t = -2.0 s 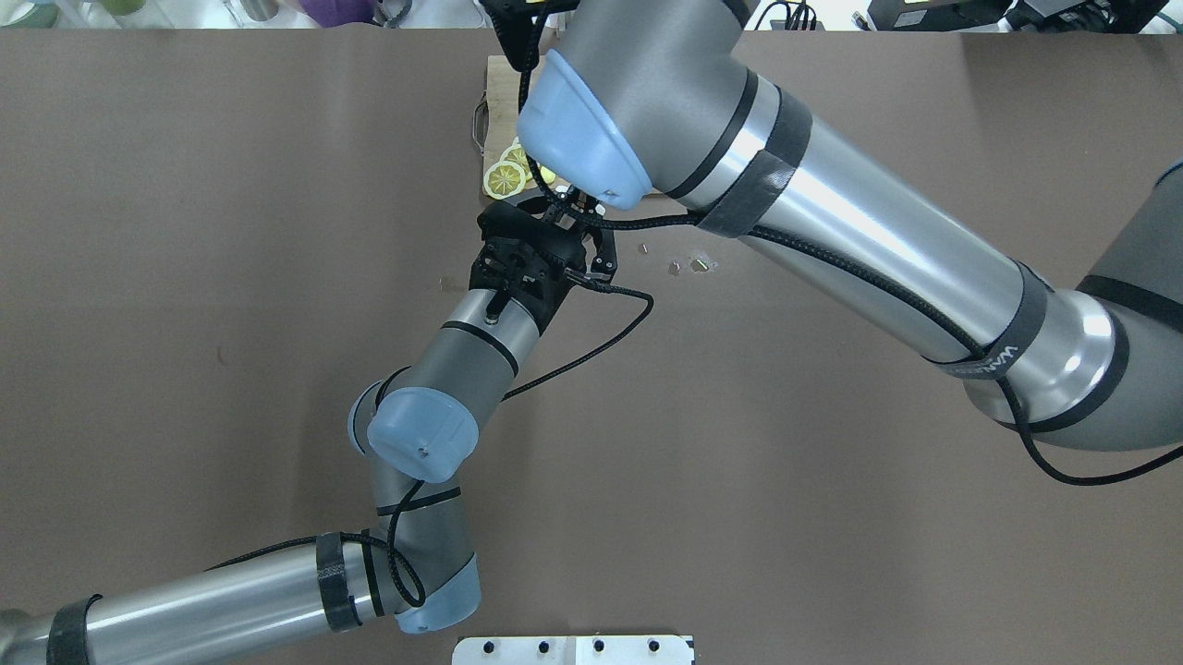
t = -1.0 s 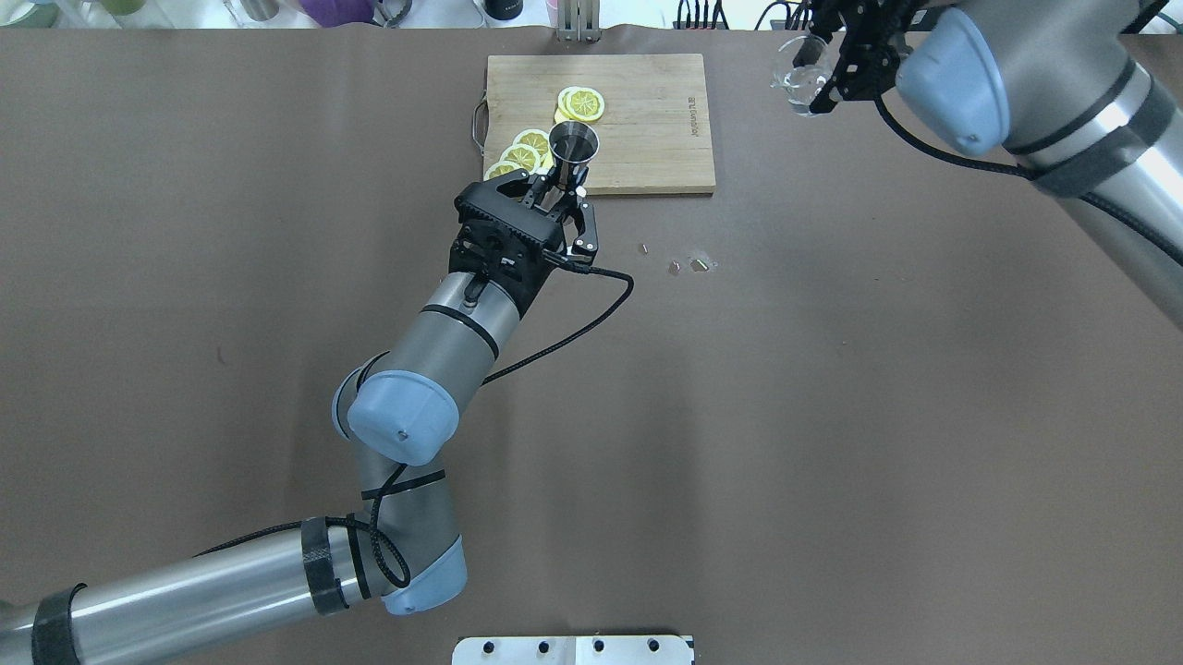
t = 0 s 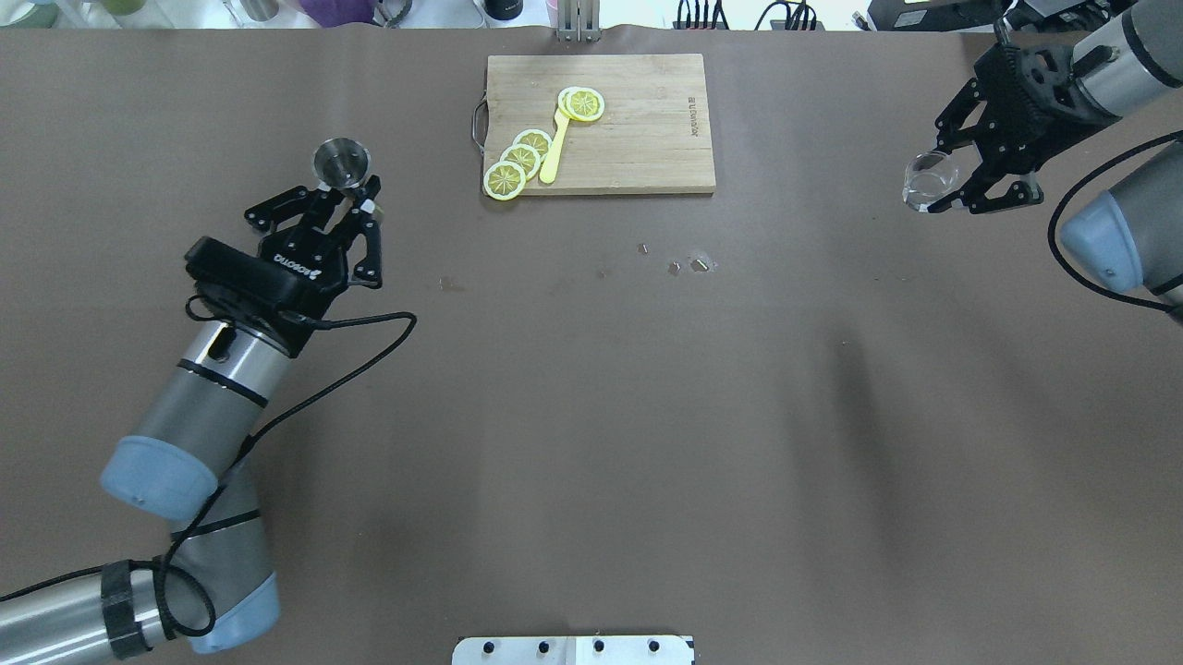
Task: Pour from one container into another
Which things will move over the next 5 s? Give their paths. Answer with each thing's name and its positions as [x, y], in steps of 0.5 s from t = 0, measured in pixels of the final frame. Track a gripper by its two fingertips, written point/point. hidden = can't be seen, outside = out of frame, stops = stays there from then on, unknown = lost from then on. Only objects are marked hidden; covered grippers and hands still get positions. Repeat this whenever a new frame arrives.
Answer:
steel jigger: [348, 181] [233, 228] [143, 275] [71, 322] [4, 366] [2, 368] [9, 346] [26, 296] [36, 284] [47, 273] [58, 262]
small clear glass cup: [932, 181] [949, 192] [960, 208] [967, 228] [973, 248] [951, 256] [945, 260] stops
robot's left gripper: [364, 176]/[381, 185] [262, 219]/[279, 227] [139, 268]/[156, 274] [54, 311]/[71, 314] outside/[8, 342] outside outside/[15, 331] [51, 287]/[68, 283] [45, 258]/[60, 252] [54, 258]/[68, 251] [68, 259]/[82, 252]
robot's right gripper: [931, 207]/[916, 170] [946, 216]/[933, 180] [962, 229]/[954, 193] [972, 243]/[967, 208] [970, 266]/[967, 232] [947, 274]/[946, 240] [938, 278]/[938, 244] [938, 278]/[939, 244] [938, 277]/[939, 244] [941, 284]/[943, 239] [945, 289]/[948, 226]

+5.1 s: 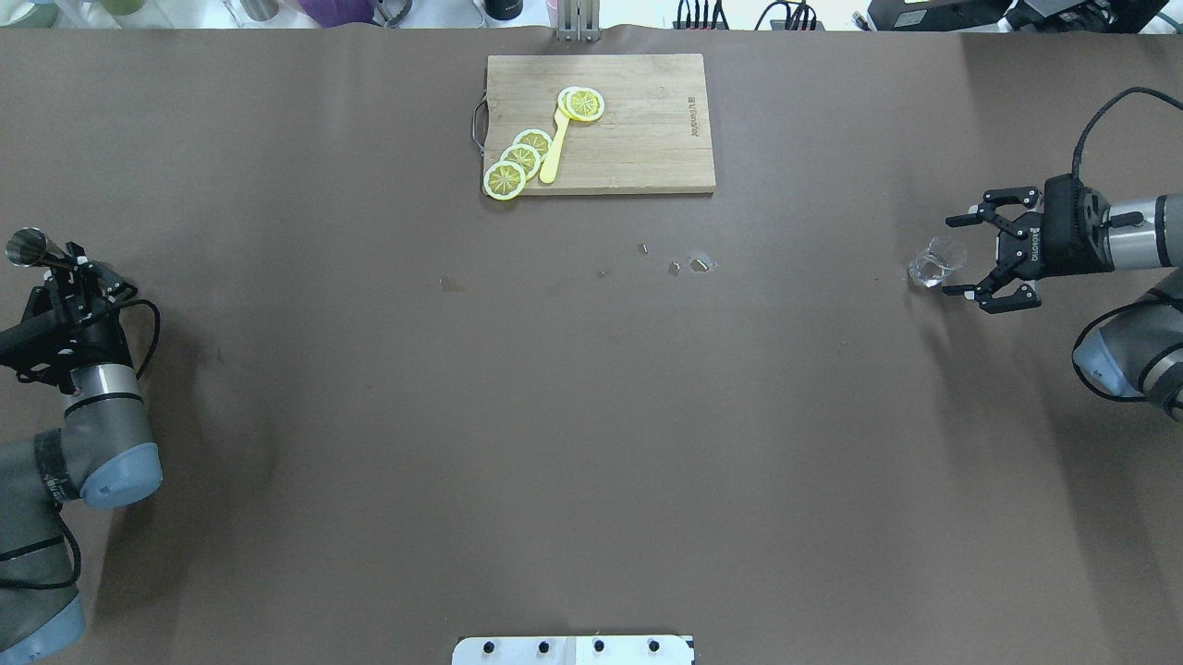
robot's left gripper: [69, 259]/[83, 252] [71, 259]/[86, 252] [61, 268]/[103, 250] [54, 276]/[118, 248] [44, 290]/[116, 269] [57, 304]/[132, 289] [119, 327]/[193, 317] [198, 337]/[278, 336] [266, 256]/[346, 273] [234, 186]/[305, 203] [57, 217]/[126, 213]
robot's right gripper: [946, 286]/[949, 224] [951, 236]/[961, 172] [962, 163]/[986, 113] [1012, 92]/[1049, 62] [1065, 93]/[1115, 80] [1144, 123]/outside outside outside outside outside outside

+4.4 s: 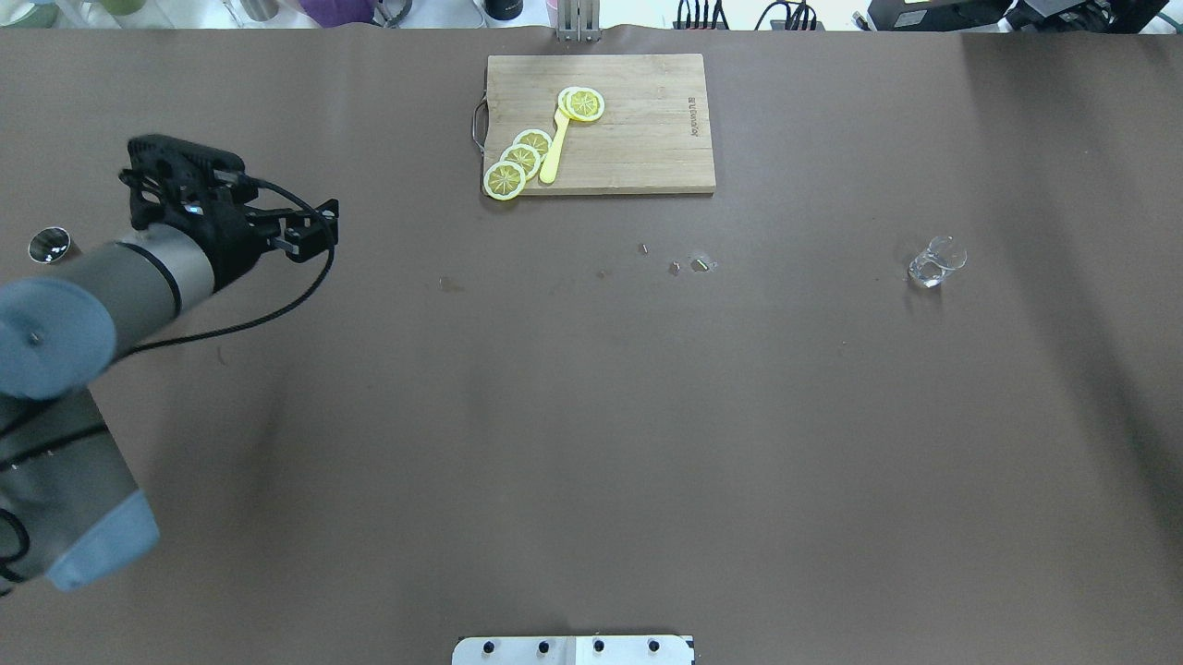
robot's left gripper: [264, 196]/[338, 215] [117, 202]/[186, 205] outside outside outside outside outside outside outside outside outside

